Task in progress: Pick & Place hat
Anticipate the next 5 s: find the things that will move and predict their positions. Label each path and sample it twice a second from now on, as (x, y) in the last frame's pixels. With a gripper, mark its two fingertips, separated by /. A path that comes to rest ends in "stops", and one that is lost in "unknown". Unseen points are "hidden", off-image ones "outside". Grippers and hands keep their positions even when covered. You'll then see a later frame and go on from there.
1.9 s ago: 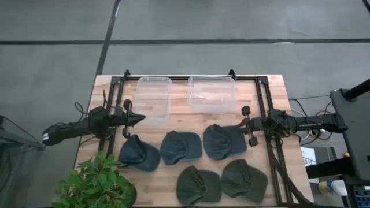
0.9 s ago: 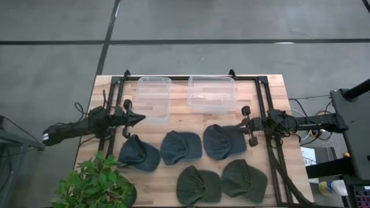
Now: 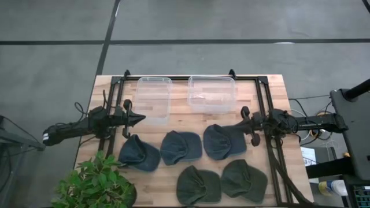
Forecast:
dark blue cap: (224, 142) (224, 142) (224, 142) (224, 142) (223, 143) (223, 144) (223, 145) (222, 145) (220, 142) (219, 136) (216, 113)
robot's right gripper: (232, 128)/(232, 128) (230, 130)/(229, 129) (230, 138)/(230, 134) (238, 125)/(241, 120) (237, 124)/(241, 120) (233, 127)/(237, 122) (231, 130)/(234, 125) (229, 134)/(231, 129) (228, 131)/(228, 131) (229, 124)/(229, 124) (227, 108)/(227, 108)

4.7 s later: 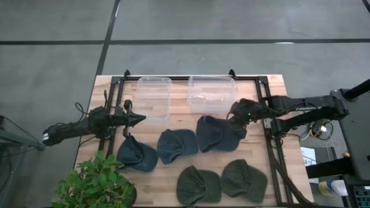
dark blue cap: (219, 134) (215, 98) (212, 92) (211, 90) (209, 90) (210, 93) stops
robot's right gripper: (229, 122)/(229, 122) (231, 91)/(231, 91) (225, 85)/(225, 84) (221, 83)/(221, 82) (217, 81)/(217, 81) (217, 85)/(217, 85) (218, 87)/(219, 85) (222, 84)/(226, 77) (223, 93)/(226, 86) (219, 115)/(219, 108) (206, 136)/(206, 128)

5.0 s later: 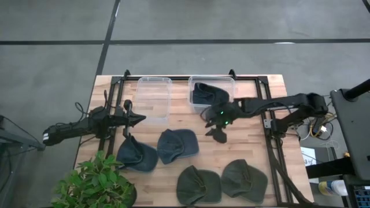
dark blue cap: (177, 145) (177, 145) (177, 145) (177, 145) (177, 145) (177, 145) (178, 144) (180, 142) (187, 139) (200, 112) (208, 94)
robot's right gripper: (206, 136)/(206, 128) (197, 142)/(198, 136) (194, 136)/(197, 130) (193, 134)/(196, 127) (193, 136)/(195, 130) (191, 138)/(194, 132) (191, 135)/(191, 134) (197, 133)/(197, 132) (204, 129)/(204, 129) (221, 108)/(221, 108) (229, 90)/(229, 90)

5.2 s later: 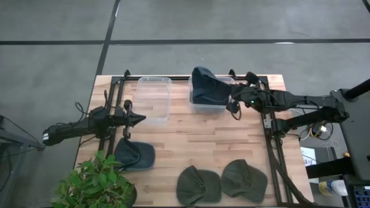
robot's right gripper: (229, 86)/(229, 86) (224, 86)/(224, 86) (222, 91)/(222, 91) (221, 94)/(221, 94) (222, 94)/(223, 91) (223, 90)/(227, 83) (224, 102)/(227, 95) (223, 123)/(223, 116) (219, 133)/(219, 126) (219, 138)/(219, 132) (219, 139)/(218, 133)

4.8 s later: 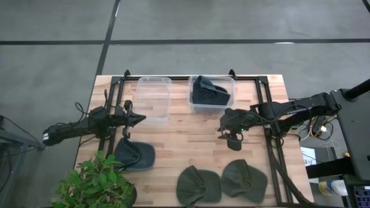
robot's left gripper: (146, 118)/(146, 118) (145, 116)/(145, 116) (138, 110)/(138, 110) (141, 117)/(141, 118) (146, 123)/(145, 125) (149, 118)/(148, 122) (151, 103)/(150, 108) (161, 129)/(159, 134) (153, 139)/(152, 144) (148, 142)/(148, 147) (146, 141)/(146, 146)

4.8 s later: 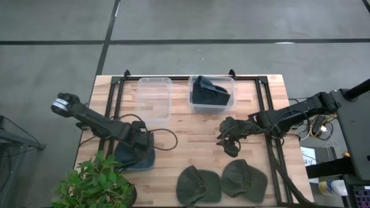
dark blue cap: (134, 155) (134, 155) (136, 155) (143, 155) (155, 154) (169, 151) (180, 147) (178, 146) (177, 146) (182, 144) (188, 139)
robot's left gripper: (146, 141)/(146, 146) (144, 140)/(144, 145) (145, 143)/(145, 144) (151, 141)/(151, 141) (158, 141)/(158, 141) (167, 134)/(167, 134) (177, 130)/(177, 130) (176, 129)/(176, 130) (175, 131)/(175, 132) (176, 129)/(176, 131) (175, 125)/(176, 133)
robot's right gripper: (217, 144)/(218, 139) (217, 144)/(217, 139) (216, 143)/(217, 139) (214, 143)/(214, 138) (208, 141)/(208, 135) (204, 133)/(205, 126) (201, 130)/(202, 124) (189, 136)/(190, 130) (187, 136)/(187, 135) (191, 134)/(191, 134) (198, 128)/(198, 128)

